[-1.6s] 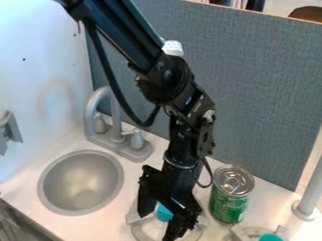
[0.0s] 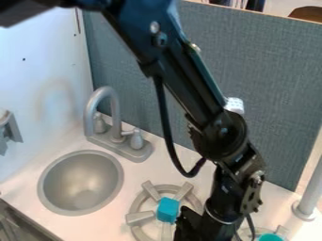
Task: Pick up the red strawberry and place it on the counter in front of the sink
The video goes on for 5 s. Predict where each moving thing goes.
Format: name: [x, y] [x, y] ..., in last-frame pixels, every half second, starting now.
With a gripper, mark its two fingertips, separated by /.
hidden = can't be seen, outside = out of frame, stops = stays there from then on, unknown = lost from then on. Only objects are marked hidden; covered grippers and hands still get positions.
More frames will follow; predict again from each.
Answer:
red toy strawberry: hidden hidden hidden hidden [124, 226] [83, 202] [80, 217] [87, 223] [95, 228] [102, 230] [106, 231]
black robot gripper: outside outside outside outside outside [74, 197]/[98, 209] [71, 212]/[94, 225] [77, 219]/[100, 232] [80, 223]/[108, 236] [99, 208]/[127, 222] [110, 198]/[138, 214]

